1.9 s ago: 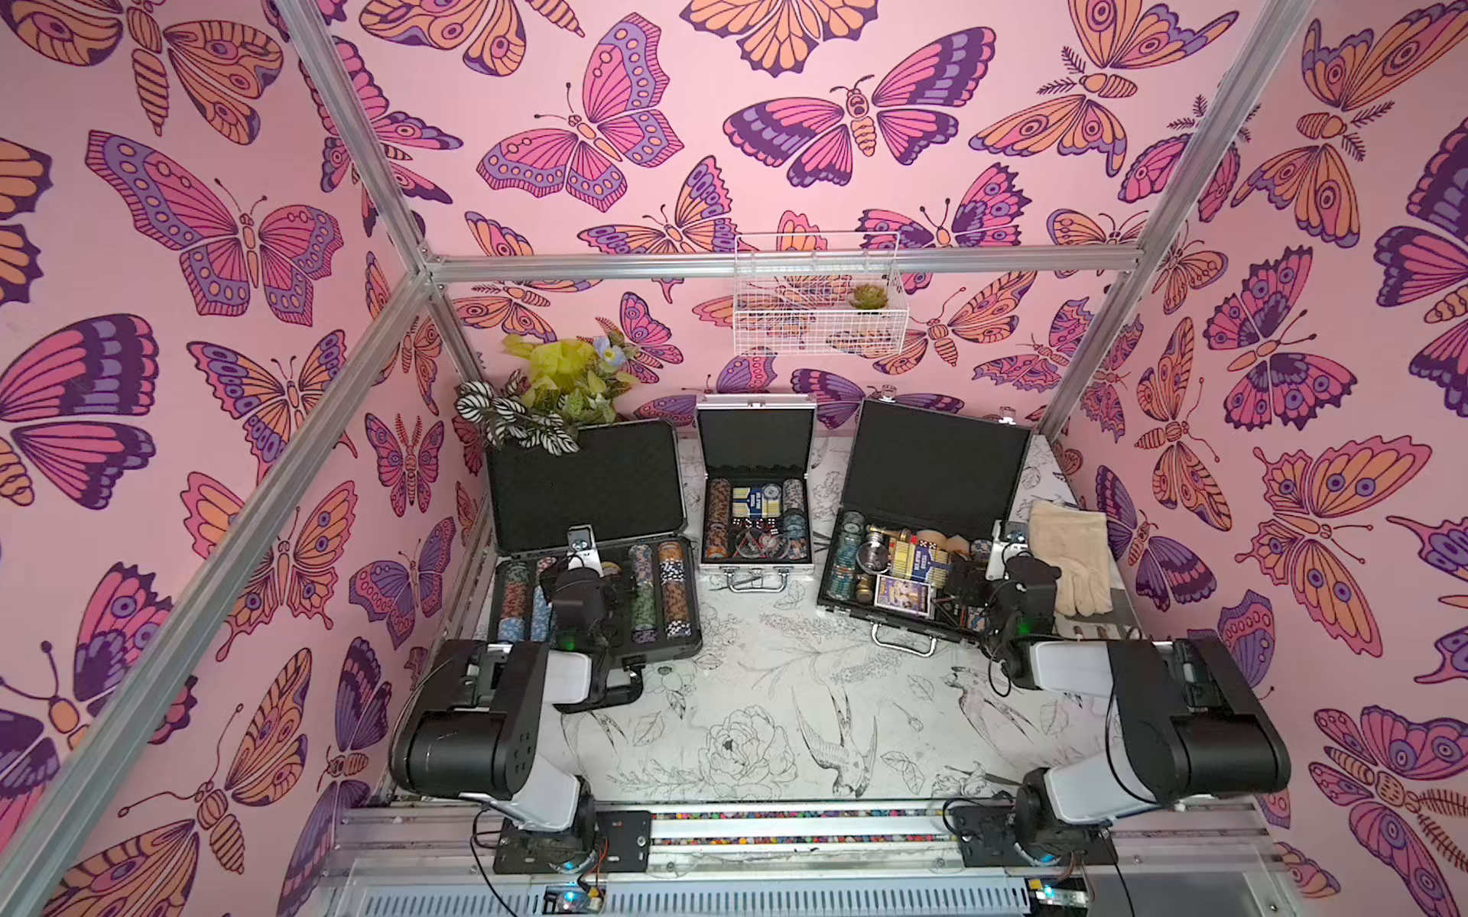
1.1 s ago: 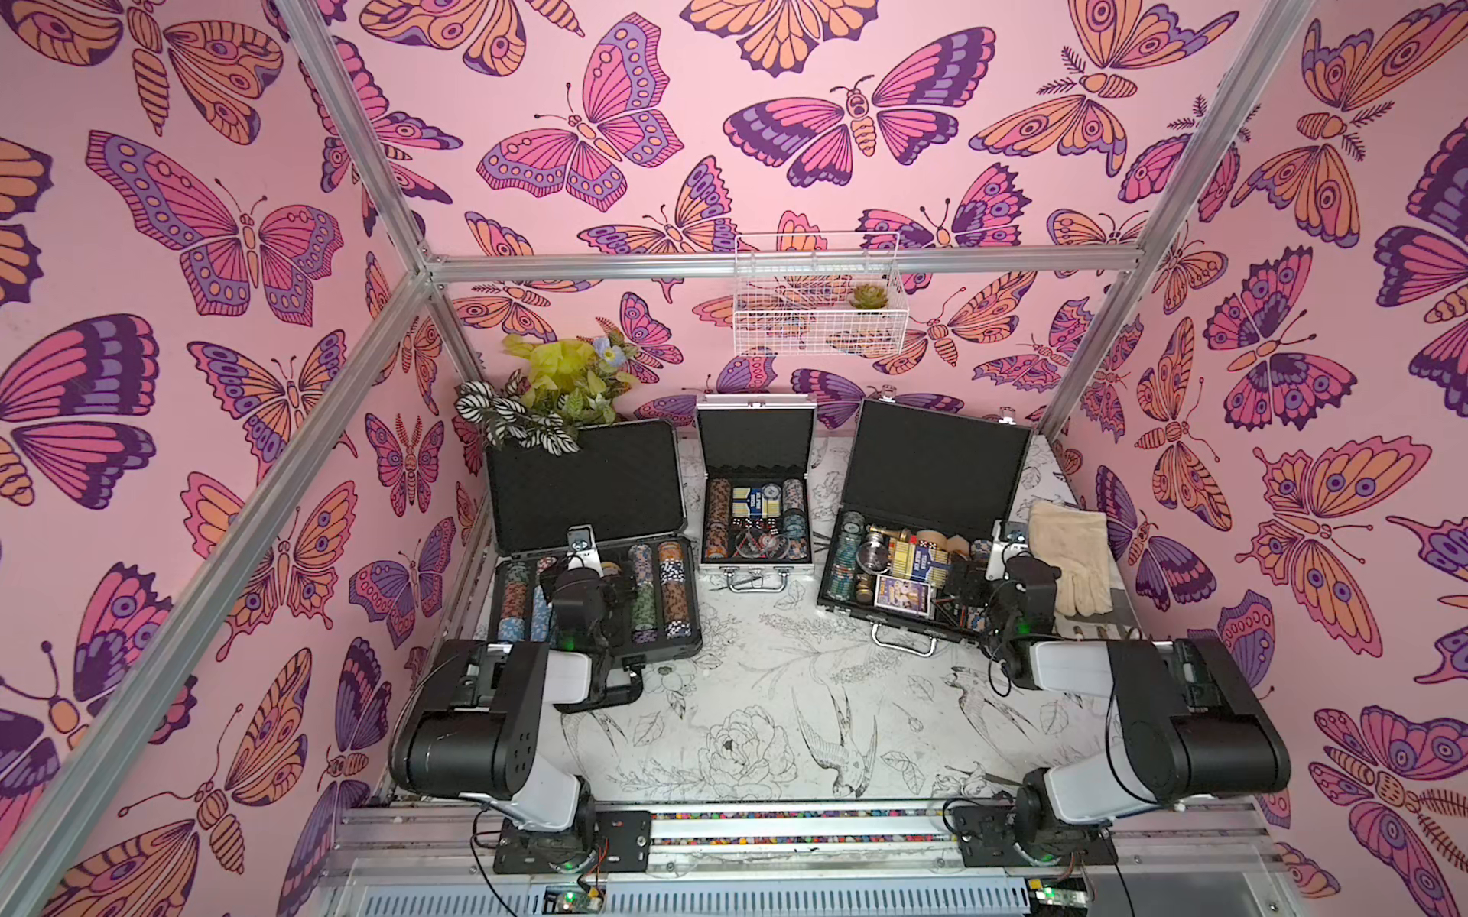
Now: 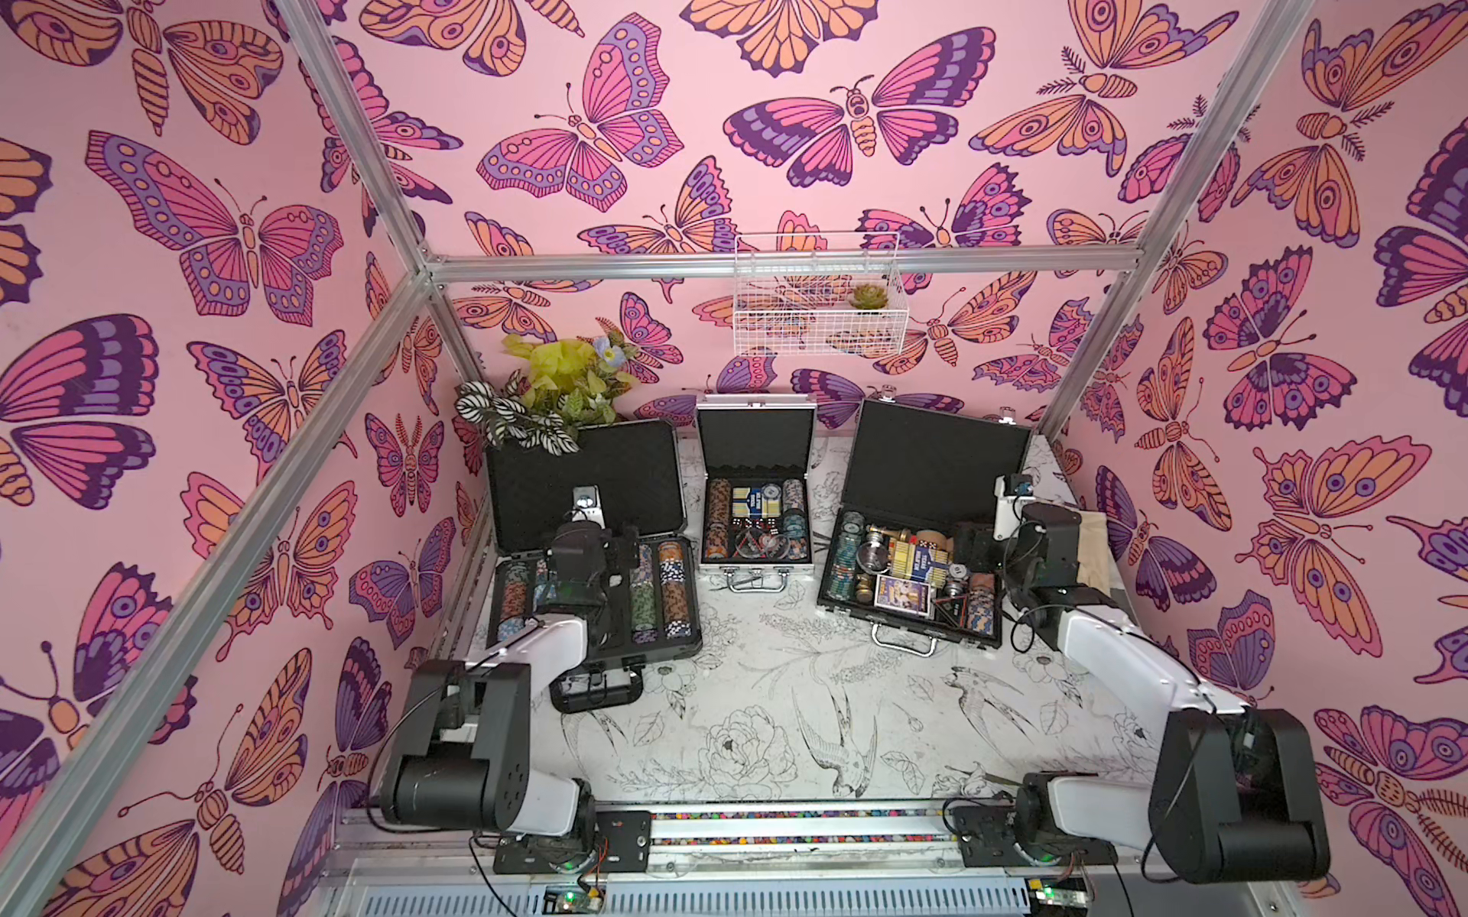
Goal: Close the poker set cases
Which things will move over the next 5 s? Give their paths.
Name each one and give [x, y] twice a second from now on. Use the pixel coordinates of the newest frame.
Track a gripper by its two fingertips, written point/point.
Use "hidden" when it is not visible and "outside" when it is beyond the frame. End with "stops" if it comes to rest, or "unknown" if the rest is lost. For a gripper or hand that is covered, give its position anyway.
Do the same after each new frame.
dark poker case with silver handle: [922, 523] [922, 523] [922, 523] [922, 523] [922, 523] [922, 521] [922, 520] [922, 529] [923, 538] [925, 544] [922, 564]
robot's left gripper: [567, 528]/[624, 525] [593, 488]/[652, 486] [686, 525]/[744, 529] [720, 545]/[776, 554] [722, 540]/[780, 550] [722, 536]/[779, 547] [720, 536]/[777, 547] [723, 539]/[780, 546] [740, 526]/[797, 531] [790, 532]/[842, 531] [799, 542]/[845, 533]
robot's right gripper: [955, 525]/[1002, 527] [972, 458]/[1005, 477] [966, 421]/[982, 450] [944, 397]/[953, 427] [939, 391]/[944, 416] [942, 407]/[943, 413] [942, 405]/[942, 411] [948, 426]/[948, 431] [946, 456]/[947, 461] [945, 490]/[945, 494] [951, 531]/[956, 541]

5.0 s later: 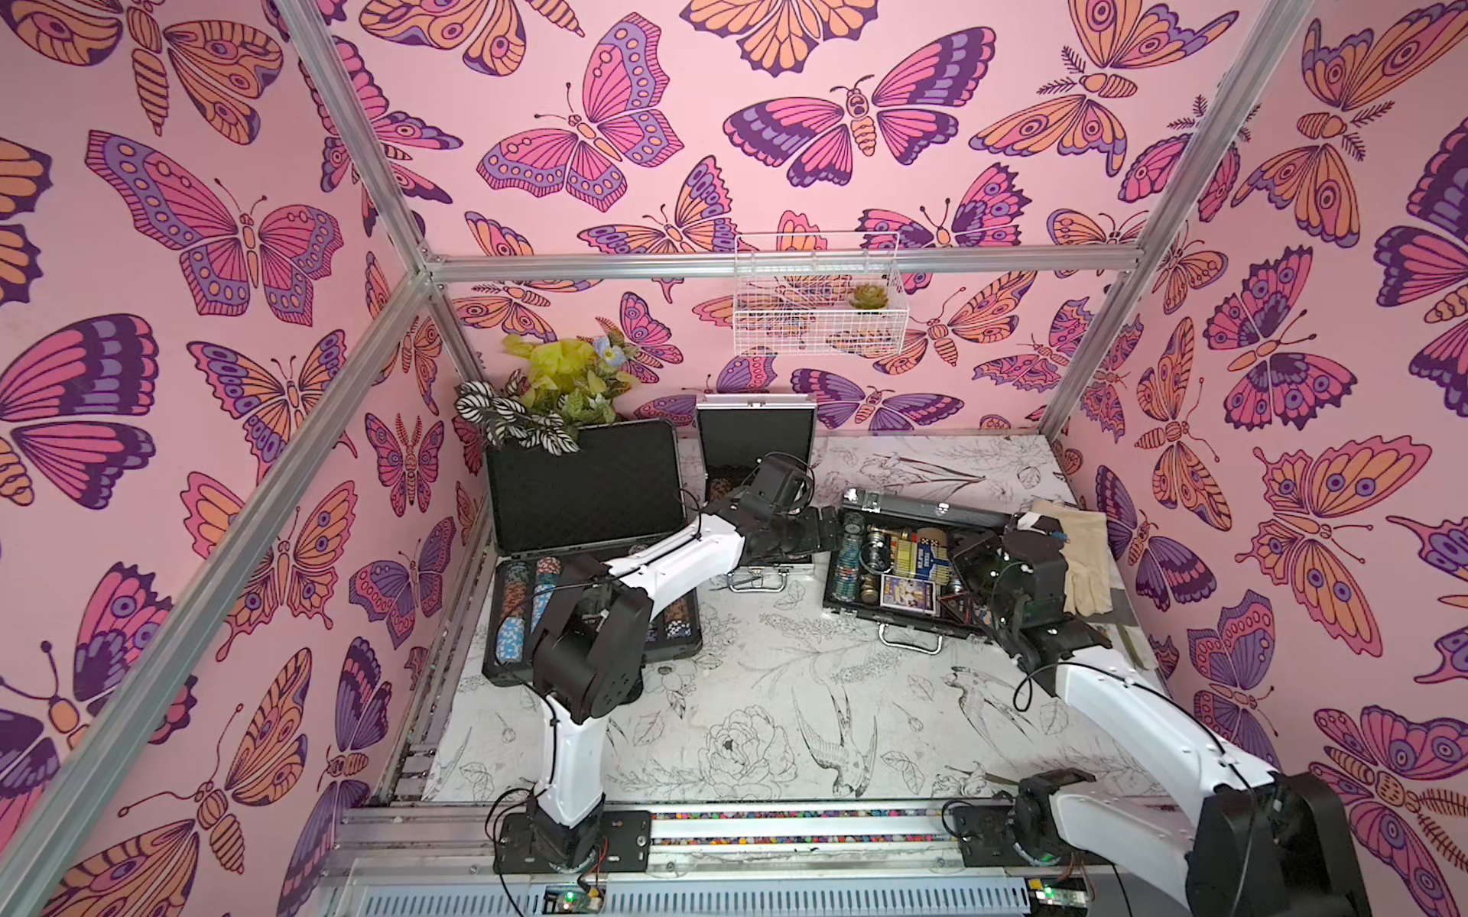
robot's left gripper: [798, 543]/[845, 534] [793, 552]/[838, 542] [774, 551]/[821, 541] [792, 536]/[843, 537] [832, 560]/[871, 570] [821, 574]/[859, 584] [812, 577]/[850, 586] [803, 598]/[842, 607] [806, 606]/[845, 612] [817, 613]/[852, 619] [816, 623]/[849, 629]
robot's right gripper: [950, 529]/[955, 539] [949, 542]/[961, 560] [945, 597]/[960, 617] [947, 612]/[964, 632] [938, 593]/[954, 607] [898, 539]/[911, 546] [864, 564]/[866, 565] stops

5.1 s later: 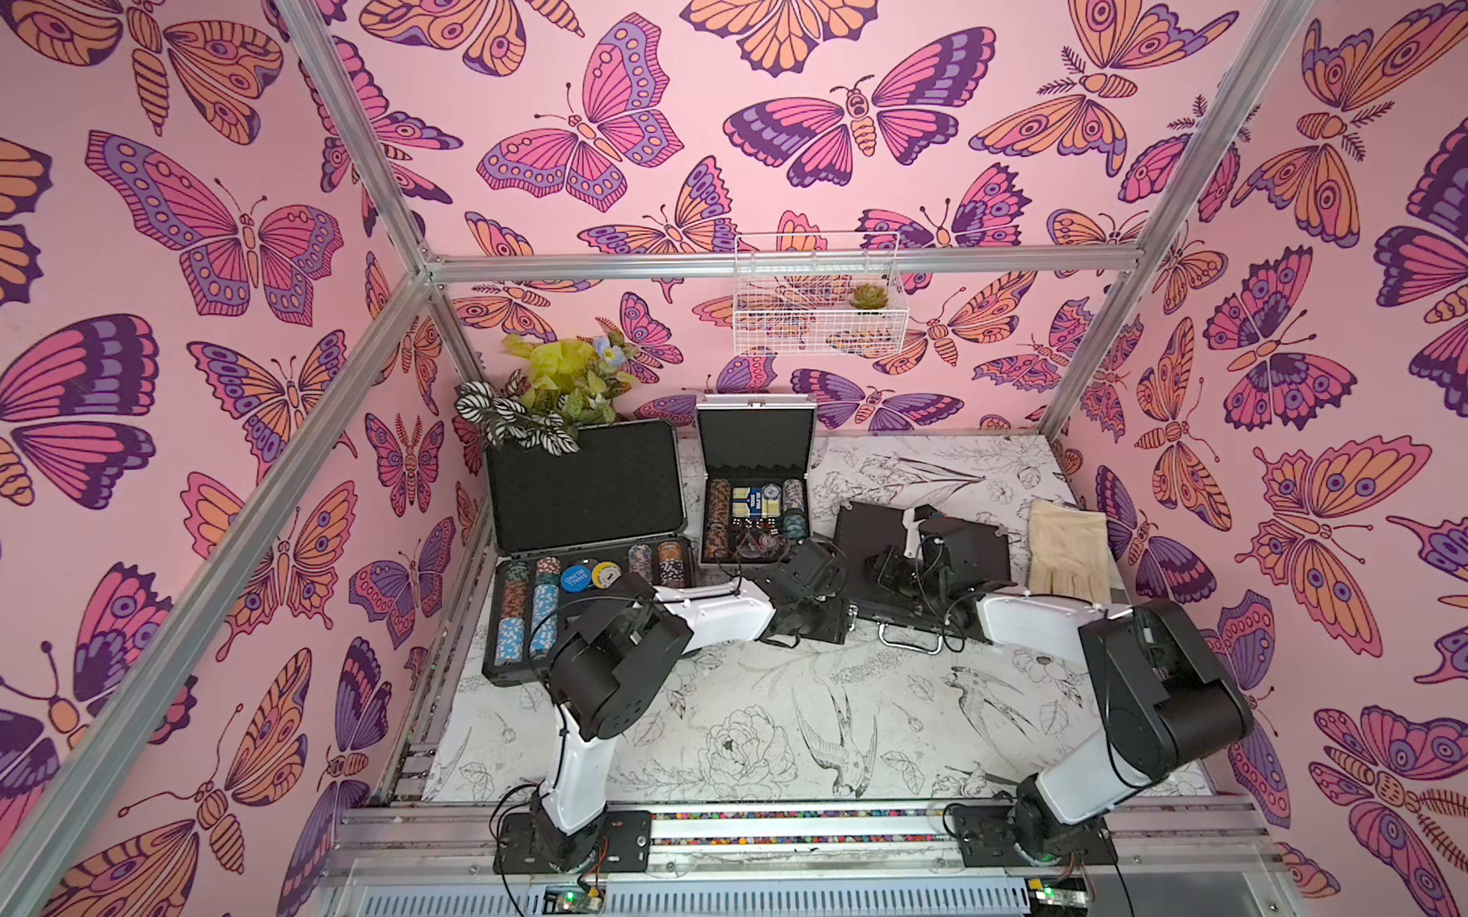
robot's left gripper: [816, 621]/[849, 627] [812, 616]/[845, 623] [820, 601]/[851, 642] [834, 578]/[849, 621] [841, 577]/[849, 621] [842, 575]/[849, 618] [846, 582]/[854, 628] [843, 572]/[853, 615] [834, 575]/[843, 618] [836, 570]/[845, 612] [840, 564]/[850, 604]
robot's right gripper: [864, 564]/[865, 565] [864, 564]/[865, 565] [867, 569]/[869, 570] [890, 577]/[892, 578] [893, 578]/[896, 580] [900, 578]/[903, 580] stops

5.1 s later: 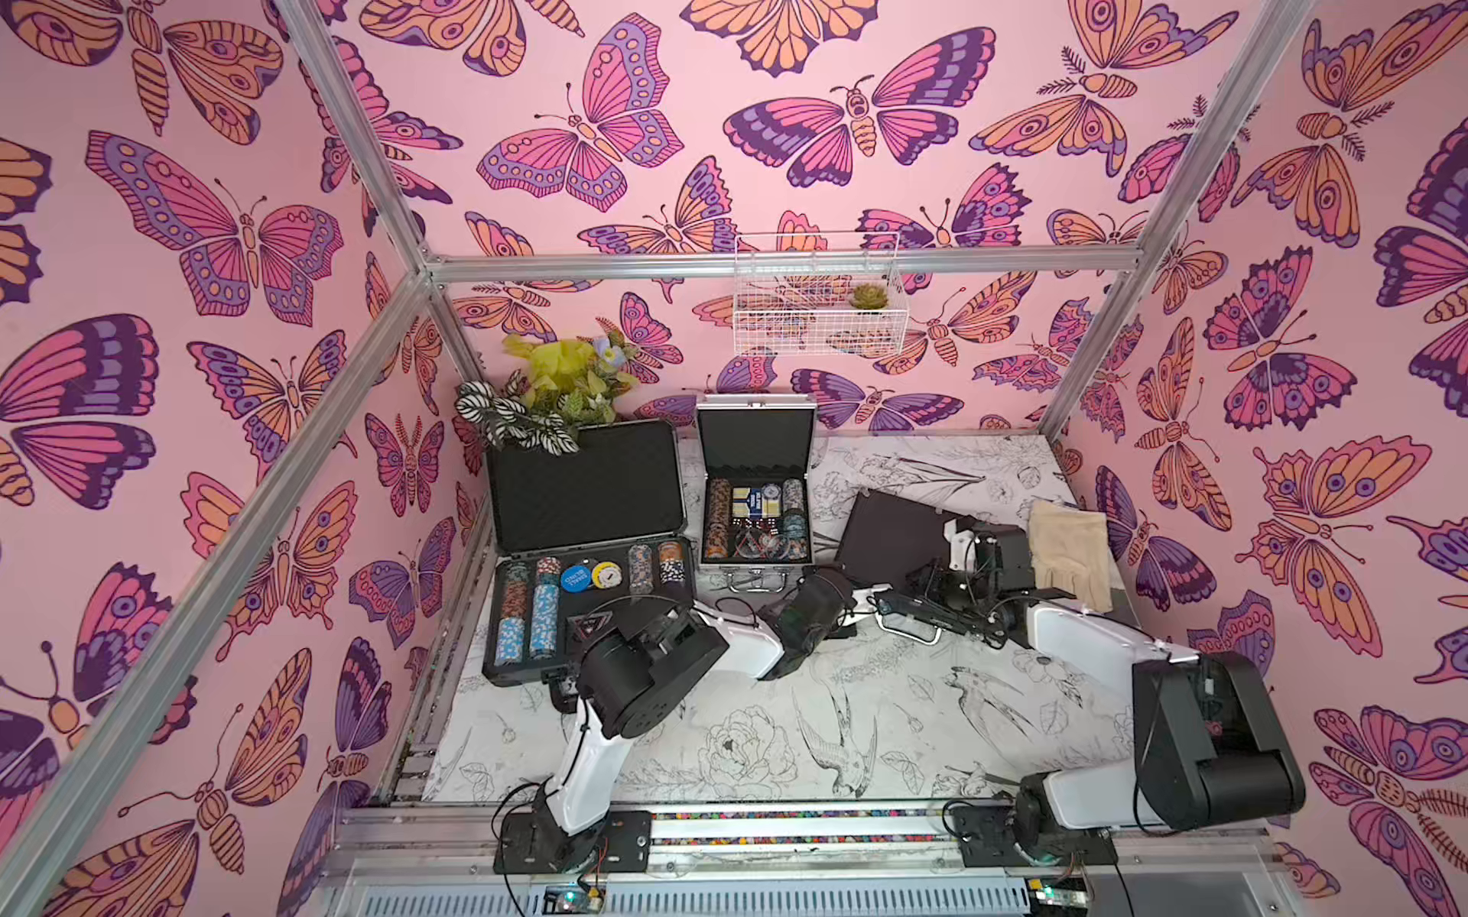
robot's left gripper: [840, 564]/[850, 605] [816, 555]/[844, 587] [821, 611]/[855, 605] [842, 607]/[872, 590] [847, 597]/[879, 577] [845, 597]/[877, 577] [845, 605]/[879, 586] stops
robot's right gripper: [904, 580]/[909, 582] [903, 576]/[908, 578] [899, 560]/[903, 563] stops

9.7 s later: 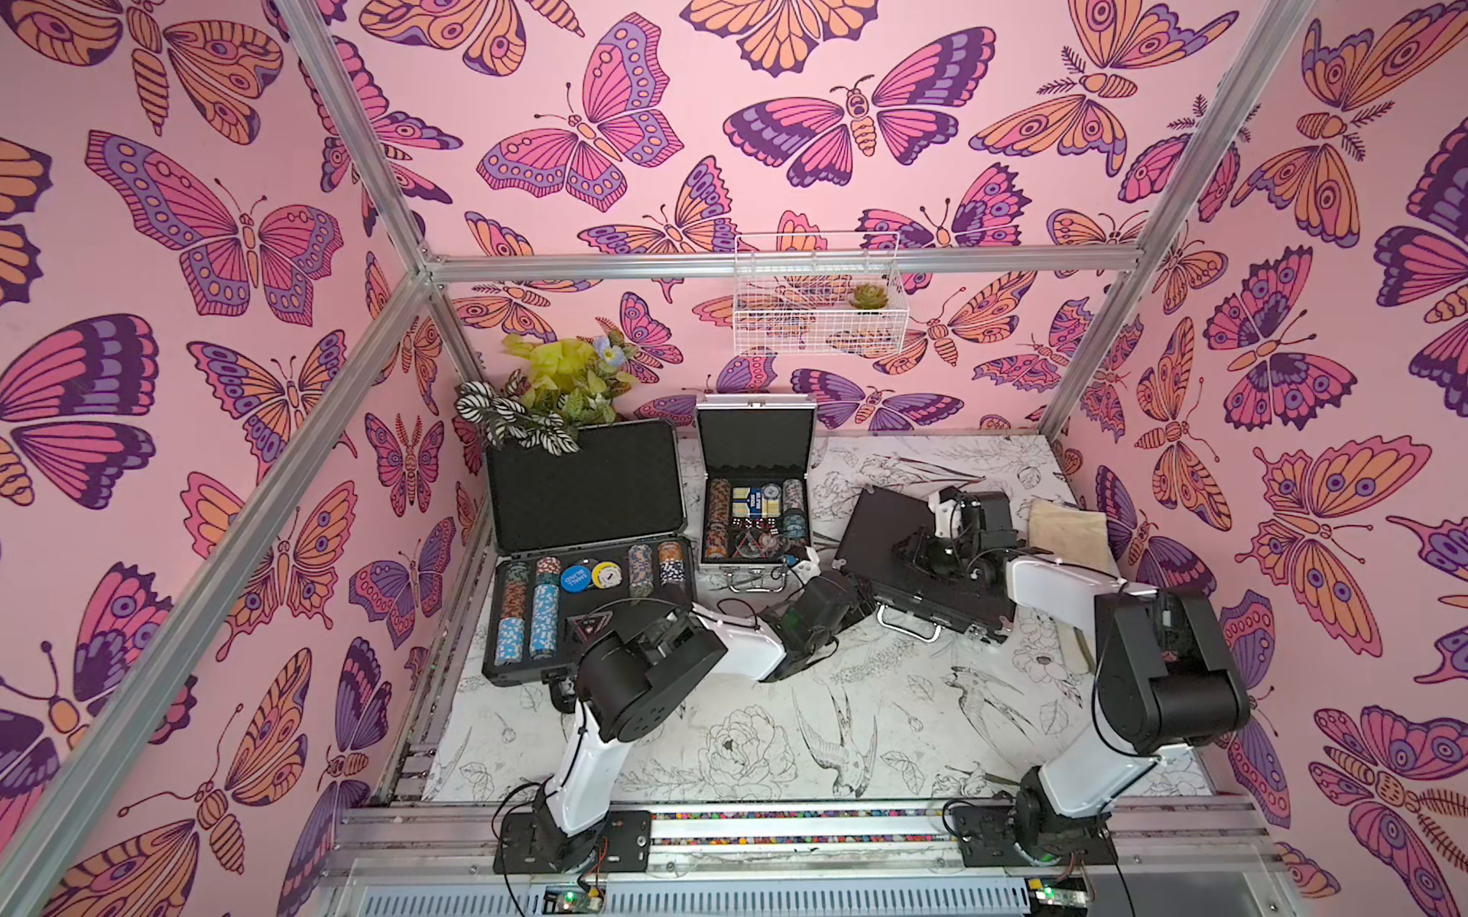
robot's left gripper: [842, 602]/[871, 585] [855, 600]/[883, 583] [860, 595]/[885, 578] [850, 592]/[880, 577] [852, 555]/[891, 558] [850, 538]/[884, 550] stops
robot's right gripper: [890, 551]/[894, 553] [890, 551]/[894, 554] [891, 551]/[895, 553] [892, 557]/[896, 559] [919, 568]/[927, 572] [951, 626]/[958, 629] [966, 629]/[973, 633] [974, 631]/[980, 635] [963, 646]/[969, 650] [965, 612]/[978, 622] [1005, 594]/[1026, 615]

